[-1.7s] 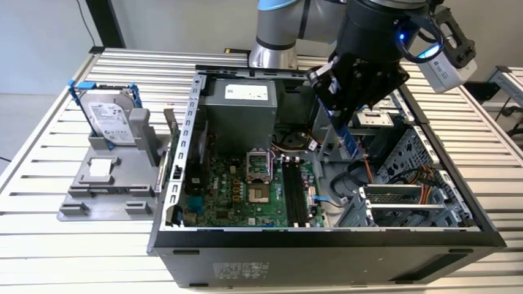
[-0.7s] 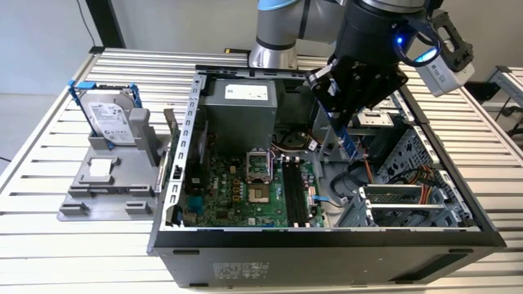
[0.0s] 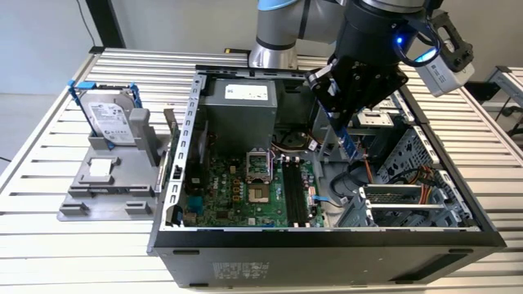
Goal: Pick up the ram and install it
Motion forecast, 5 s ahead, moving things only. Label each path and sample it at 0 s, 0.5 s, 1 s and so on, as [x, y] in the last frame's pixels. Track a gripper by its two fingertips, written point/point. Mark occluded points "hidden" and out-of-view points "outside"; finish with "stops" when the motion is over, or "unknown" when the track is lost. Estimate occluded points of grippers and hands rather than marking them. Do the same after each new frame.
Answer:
blue RAM stick: [339, 132] [339, 133] [338, 136] [336, 140] [334, 144] [332, 147] [330, 150] [327, 154] [325, 157] [322, 160] [320, 164]
gripper: [338, 126]/[338, 126] [338, 126]/[338, 126] [337, 129]/[337, 129] [335, 133]/[335, 133] [333, 137]/[333, 137] [332, 141]/[332, 141] [330, 145]/[330, 145] [327, 148]/[327, 148] [324, 152]/[324, 152] [321, 156]/[321, 156] [320, 159]/[320, 159]

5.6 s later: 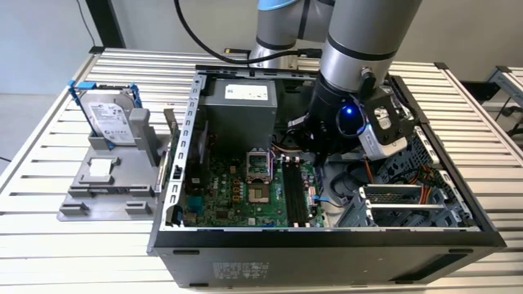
blue RAM stick: [318, 167] [316, 171] [314, 174] [312, 177] [311, 180] [310, 183] [308, 186] [307, 188] [306, 190] stops
gripper: [318, 163]/[318, 163] [315, 166]/[315, 166] [314, 170]/[314, 170] [313, 174]/[313, 174] [313, 179]/[313, 179] [311, 182]/[311, 182] [310, 185]/[310, 185] [309, 185]/[309, 185] [308, 187]/[308, 187] stops

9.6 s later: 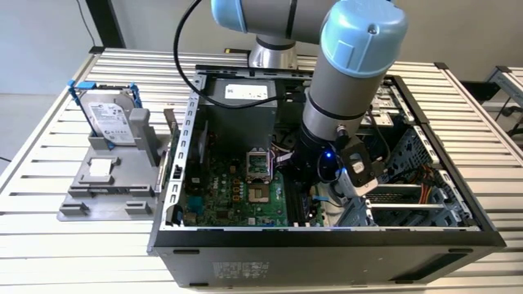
gripper: [305, 190]/[305, 190] [328, 187]/[283, 186] [331, 182]/[284, 181] [334, 175]/[286, 174] [335, 174]/[286, 173] [309, 178]/[309, 178] stops

